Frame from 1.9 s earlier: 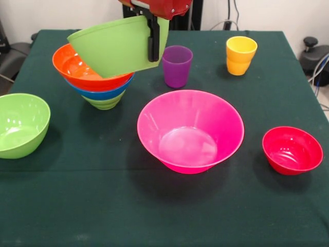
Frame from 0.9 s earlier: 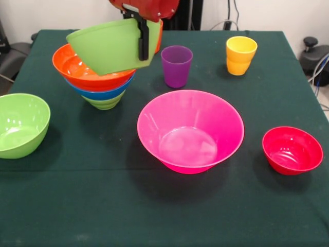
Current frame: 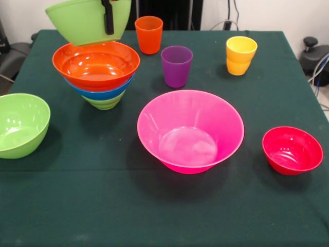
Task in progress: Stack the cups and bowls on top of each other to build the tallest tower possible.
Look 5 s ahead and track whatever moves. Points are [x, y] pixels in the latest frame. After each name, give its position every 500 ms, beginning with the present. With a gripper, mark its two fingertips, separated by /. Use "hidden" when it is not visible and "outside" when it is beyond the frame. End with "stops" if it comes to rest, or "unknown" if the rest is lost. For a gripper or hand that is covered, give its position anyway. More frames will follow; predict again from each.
light green bowl: [89, 20] [85, 27] [85, 36] [90, 37] [95, 34] [94, 31] [83, 32] [78, 32] [78, 32] [80, 37] [92, 56]
robot gripper: [107, 33]/[110, 34] [103, 39]/[106, 40] [101, 48]/[104, 49] [107, 49]/[110, 50] [111, 45]/[114, 47] [108, 42]/[111, 44] [96, 43]/[99, 45] [90, 44]/[94, 45] [90, 44]/[93, 45] [88, 43]/[93, 46] [85, 39]/[98, 49]

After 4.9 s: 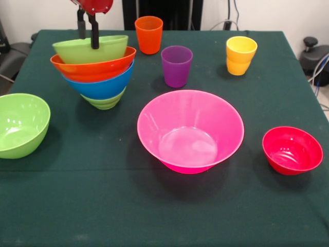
robot gripper: [83, 39]/[95, 48] [94, 41]/[108, 50] [103, 43]/[119, 52] [101, 51]/[117, 63] [99, 59]/[116, 73] [100, 63]/[116, 79] [96, 54]/[113, 67] [84, 33]/[101, 42] [85, 31]/[103, 40] [89, 31]/[107, 41] [93, 32]/[112, 42]

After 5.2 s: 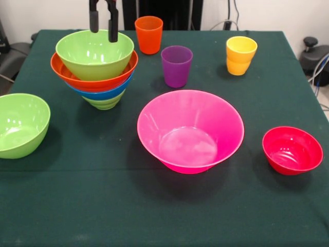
robot gripper: [95, 32]/[113, 42] [122, 33]/[144, 42] [147, 28]/[172, 38] [153, 30]/[179, 41] [144, 48]/[168, 61] [164, 43]/[188, 56] [186, 23]/[212, 34] [178, 17]/[200, 28] [162, 30]/[179, 44] [174, 35]/[188, 49] [179, 33]/[191, 47]

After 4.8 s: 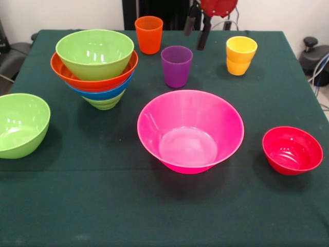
robot gripper: [187, 35]/[200, 49] [168, 29]/[177, 42] [142, 31]/[148, 44] [158, 35]/[167, 49] [162, 41]/[171, 54] [164, 45]/[174, 59] [165, 47]/[174, 61] [169, 46]/[178, 59] [174, 45]/[184, 59] [176, 47]/[187, 60] [178, 48]/[190, 62]

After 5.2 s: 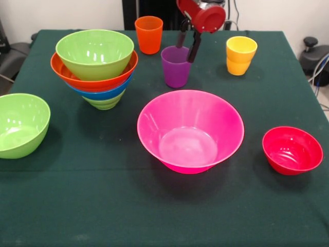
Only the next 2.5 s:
robot gripper: [179, 48]/[190, 62] [173, 53]/[184, 68] [171, 58]/[181, 74] [172, 61]/[181, 76] [175, 62]/[185, 77] [179, 63]/[190, 79]

